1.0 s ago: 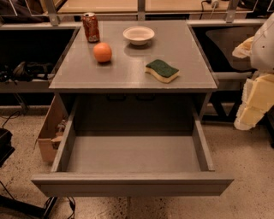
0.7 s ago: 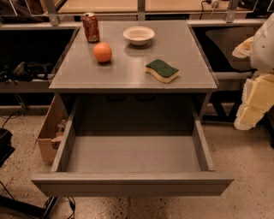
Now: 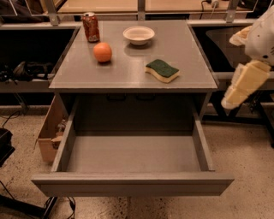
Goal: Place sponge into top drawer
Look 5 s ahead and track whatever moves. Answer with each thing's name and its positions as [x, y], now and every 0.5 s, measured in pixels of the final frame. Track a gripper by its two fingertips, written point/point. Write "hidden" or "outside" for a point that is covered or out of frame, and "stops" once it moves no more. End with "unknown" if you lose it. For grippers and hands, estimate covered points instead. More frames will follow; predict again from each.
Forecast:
green and yellow sponge: [162, 71] [162, 71] [162, 71] [162, 71] [162, 71] [162, 71] [162, 71] [161, 67] [161, 52] [170, 62] [179, 71]
white robot gripper with cream fingers: [225, 105]/[231, 40] [203, 79]/[219, 30] [196, 75]/[214, 31] [187, 77]/[205, 35] [163, 80]/[179, 44] [155, 81]/[171, 52] [153, 79]/[163, 61] [153, 73]/[162, 57] [156, 59]/[163, 42] [165, 69]/[170, 49] [175, 79]/[178, 57]

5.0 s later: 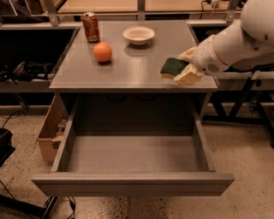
green and yellow sponge: [179, 71] [184, 86] [189, 101] [190, 113] [183, 119] [173, 124] [156, 130] [156, 131] [155, 131] [156, 133] [156, 137]
white robot gripper with cream fingers: [175, 79]/[178, 57] [180, 94]/[182, 73] [185, 109]/[187, 89] [186, 120]/[188, 101] [180, 124]/[181, 106] [170, 129]/[171, 111] [153, 135]/[154, 117] [153, 138]/[153, 119] [152, 139]/[152, 119] [153, 141]/[153, 121] [154, 149]/[152, 125]

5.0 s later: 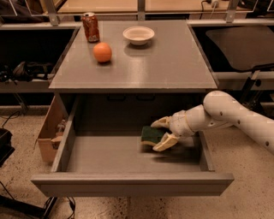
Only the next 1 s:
white robot gripper with cream fingers: [154, 149]/[152, 125] [162, 149]/[158, 114] [170, 150]/[165, 102]

